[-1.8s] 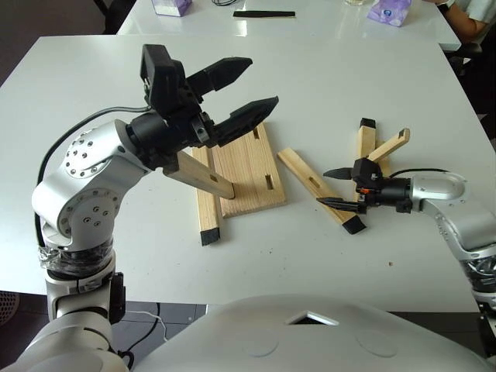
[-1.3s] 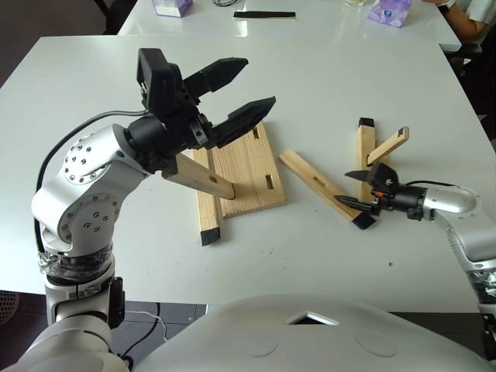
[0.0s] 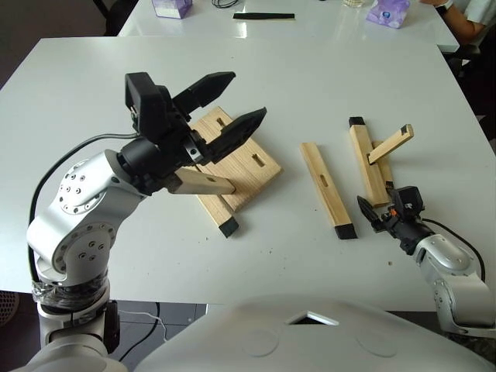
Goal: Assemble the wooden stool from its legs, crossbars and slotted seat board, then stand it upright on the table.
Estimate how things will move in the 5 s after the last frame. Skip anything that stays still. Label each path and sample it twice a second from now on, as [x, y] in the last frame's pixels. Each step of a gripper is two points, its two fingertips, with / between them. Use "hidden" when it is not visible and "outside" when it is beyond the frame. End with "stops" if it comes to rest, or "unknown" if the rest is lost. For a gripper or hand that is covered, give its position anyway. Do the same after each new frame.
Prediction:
wooden leg with black tip: [369, 162] [367, 163] [362, 164] [364, 128] [364, 96] [346, 91] [327, 87] [325, 82] [322, 72] [319, 62] [309, 95]
thin wooden crossbar: [390, 144] [388, 145] [380, 147] [380, 102] [384, 57] [368, 44] [352, 31] [298, 26] [280, 27] [262, 27] [255, 82]
left gripper: [236, 74]/[267, 109] [239, 71]/[269, 106] [238, 71]/[268, 106] [226, 59]/[257, 92] [216, 29]/[248, 63] [221, 19]/[249, 58] [226, 10]/[250, 52] [243, 47]/[265, 83] [238, 59]/[260, 90] [233, 70]/[255, 98] [211, 93]/[231, 119]
right gripper: [386, 185]/[357, 196] [383, 179]/[360, 185] [381, 177]/[360, 182] [388, 137]/[368, 147] [392, 100]/[375, 116] [381, 87]/[369, 111] [370, 75]/[363, 106] [357, 45]/[353, 73] [345, 22]/[343, 52] [333, 0]/[332, 30] [309, 50]/[313, 78]

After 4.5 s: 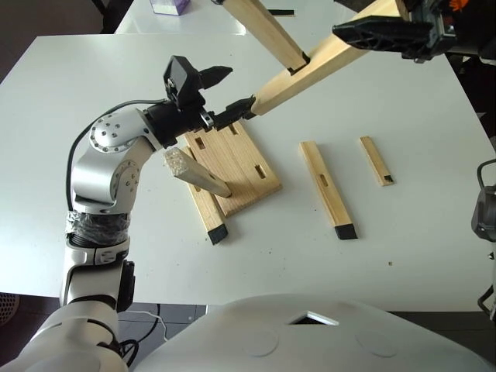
slotted wooden seat board: [232, 163] [232, 163] [232, 163] [232, 163] [234, 169] [238, 181] [239, 187] [235, 185] [235, 185] [235, 185] [246, 180]
wooden leg with black tip: [198, 174] [198, 174] [198, 174] [198, 174] [199, 186] [207, 207] [210, 216] [204, 214] [202, 214] [202, 214] [202, 197]
wooden leg with black tip: [202, 195] [202, 195] [202, 195] [202, 195] [202, 195] [199, 197] [196, 199] [194, 200] [194, 200] [194, 200] [185, 210]
wooden leg with black tip: [319, 62] [309, 95] [299, 129] [296, 133] [297, 144] [296, 153] [294, 159] [291, 158] [290, 158] [290, 158] [298, 166]
thin wooden crossbar: [262, 27] [255, 82] [248, 137] [247, 143] [250, 161] [250, 177] [250, 186] [244, 185] [243, 184] [243, 184] [247, 180]
left gripper: [233, 70]/[255, 98] [211, 93]/[231, 119] [189, 115]/[207, 141] [195, 121]/[212, 147] [201, 128]/[220, 152] [206, 134]/[224, 156] [209, 139]/[227, 162] [207, 139]/[225, 162] [175, 130]/[194, 155] [172, 133]/[186, 162] [196, 136]/[208, 163]
right gripper: [333, 0]/[332, 30] [309, 50]/[313, 78] [284, 100]/[295, 126] [282, 107]/[292, 132] [281, 125]/[295, 148] [278, 138]/[294, 159] [276, 141]/[294, 163] [274, 106]/[292, 138] [317, 62]/[312, 92] [302, 120]/[293, 145] [292, 150]/[289, 175]

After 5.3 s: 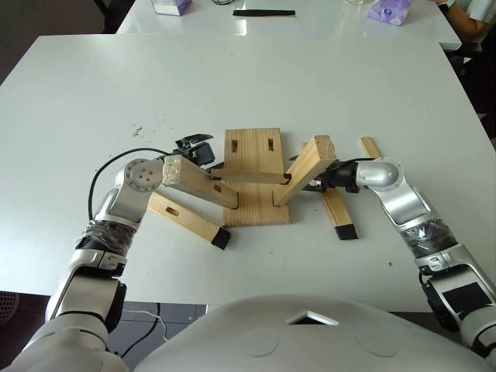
slotted wooden seat board: [255, 177] [257, 177] [257, 177] [257, 177] [257, 177] [257, 176] [258, 173] [254, 172] [250, 171] [247, 170] [245, 169]
wooden leg with black tip: [201, 184] [200, 182] [200, 182] [200, 182] [200, 184] [199, 184] [204, 172] [203, 172] [199, 173] [195, 174] [191, 175]
wooden leg with black tip: [304, 172] [304, 176] [304, 176] [304, 176] [304, 176] [304, 176] [303, 171] [301, 168] [298, 165] [295, 163] [292, 162]
left gripper: [213, 136]/[226, 162] [204, 98]/[222, 129] [215, 81]/[231, 117] [219, 77]/[233, 118] [213, 84]/[225, 136] [203, 98]/[213, 151] [221, 65]/[233, 119] [235, 49]/[246, 104] [250, 84]/[247, 129] [260, 109]/[245, 147] [251, 96]/[236, 135]
right gripper: [289, 159]/[290, 187] [330, 145]/[324, 177] [316, 143]/[315, 193] [311, 147]/[305, 183] [311, 148]/[304, 181] [311, 150]/[304, 183] [311, 144]/[306, 176] [309, 140]/[304, 173] [305, 137]/[301, 170] [302, 135]/[299, 168] [300, 134]/[297, 168]

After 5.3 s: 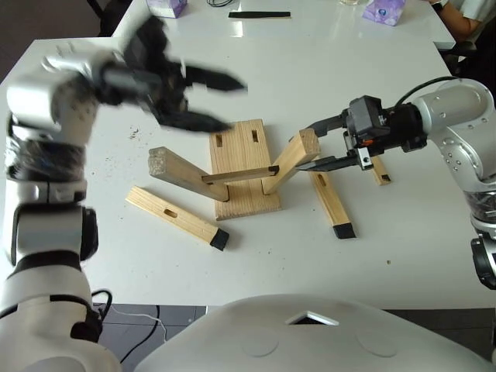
slotted wooden seat board: [243, 169] [246, 165] [249, 162] [246, 165] [251, 162] [257, 157] [257, 153] [259, 151] [258, 151] [267, 157] [265, 176]
wooden leg with black tip: [189, 175] [199, 167] [210, 158] [200, 162] [205, 159] [214, 152] [213, 150] [221, 147] [220, 147] [245, 158] [296, 188]
wooden leg with black tip: [328, 190] [328, 190] [328, 190] [328, 190] [328, 190] [328, 190] [328, 190] [328, 190] [328, 190] [346, 184] [360, 180]
wooden leg with black tip: [291, 162] [301, 164] [311, 165] [302, 162] [300, 155] [303, 146] [303, 137] [309, 135] [309, 132] [330, 134] [337, 130]
thin wooden crossbar: [240, 175] [249, 172] [258, 169] [250, 170] [252, 164] [256, 156] [257, 152] [262, 149] [262, 147] [284, 154] [312, 159]
left gripper: [246, 88]/[231, 127] [217, 102]/[217, 145] [189, 116]/[204, 162] [173, 122]/[191, 170] [184, 122]/[199, 168] [194, 115]/[208, 160] [202, 115]/[215, 164] [173, 124]/[188, 169] [209, 106]/[227, 147] [237, 118]/[250, 160] [258, 158]/[270, 201]
right gripper: [298, 134]/[295, 168] [312, 137]/[308, 170] [326, 141]/[321, 172] [313, 137]/[308, 169] [308, 128]/[304, 160] [290, 126]/[288, 151] [278, 119]/[281, 150] [309, 104]/[305, 141] [308, 143]/[303, 173] [323, 152]/[316, 178] [349, 137]/[340, 166]

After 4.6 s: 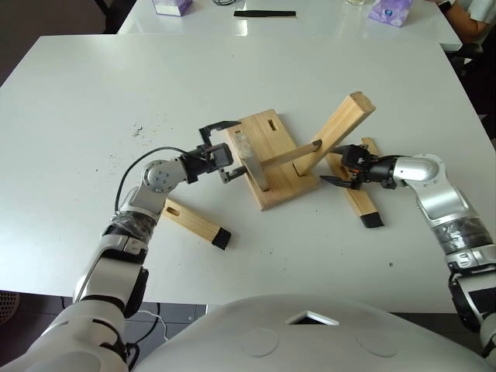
slotted wooden seat board: [270, 159] [263, 181] [262, 164] [260, 165] [249, 168] [241, 171] [239, 170] [246, 172] [263, 174] [267, 175] [270, 176]
wooden leg with black tip: [251, 160] [307, 195] [307, 165] [307, 161] [307, 139] [301, 121] [299, 118] [304, 113] [315, 102] stops
wooden leg with black tip: [350, 183] [363, 179] stops
wooden leg with black tip: [335, 135] [337, 129] [329, 105] [320, 102] [278, 88] [248, 83] [244, 82] [244, 84] [243, 88] [242, 91] [241, 94]
thin wooden crossbar: [290, 156] [318, 160] [314, 136] [309, 133] [287, 121] [271, 112] [269, 109] [272, 108] [278, 105] stops
left gripper: [241, 122]/[253, 165] [263, 167]/[274, 210] [245, 116]/[263, 162] [230, 99]/[243, 139] [249, 131]/[254, 172] [258, 126]/[270, 170] [210, 110]/[224, 150] [201, 142]/[209, 164] [253, 167]/[257, 184] [247, 164]/[251, 181] [241, 162]/[245, 179]
right gripper: [327, 151]/[319, 177] [355, 134]/[345, 164] [347, 183]/[347, 219] [305, 202]/[307, 234] [303, 175]/[297, 201] [303, 145]/[290, 168] [303, 153]/[291, 177] [306, 164]/[294, 189] [310, 154]/[298, 177] [311, 153]/[300, 177] [313, 152]/[302, 177]

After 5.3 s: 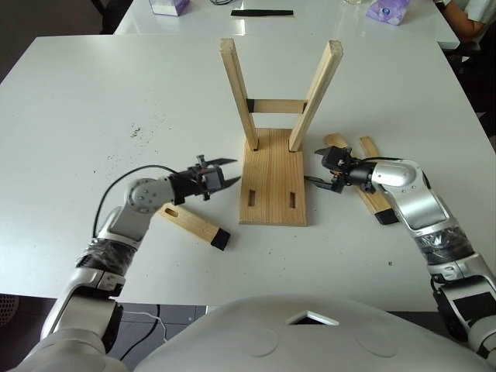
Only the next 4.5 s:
wooden leg with black tip: [179, 217] [179, 217] [182, 213] [182, 215] [183, 214] [184, 207] [180, 193] [176, 187] stops
thin wooden crossbar: [376, 161] [376, 161] [376, 161] [376, 161] [376, 161] [374, 161] [379, 150] [386, 53] [322, 65] [278, 104]
left gripper: [237, 160]/[241, 177] [124, 210]/[136, 226] [157, 209]/[167, 222] [149, 173]/[162, 183] [183, 209]/[192, 225] [194, 216]/[201, 232] [194, 181]/[204, 196] [208, 78]/[224, 96] [252, 69]/[275, 102] [283, 79]/[300, 112]
right gripper: [314, 152]/[304, 177] [420, 150]/[394, 165] [422, 153]/[394, 163] [397, 160]/[373, 171] [390, 168]/[372, 176] [385, 171]/[374, 177] [389, 162]/[379, 167] [399, 80]/[385, 89] [352, 95]/[345, 114] [316, 127]/[314, 149]

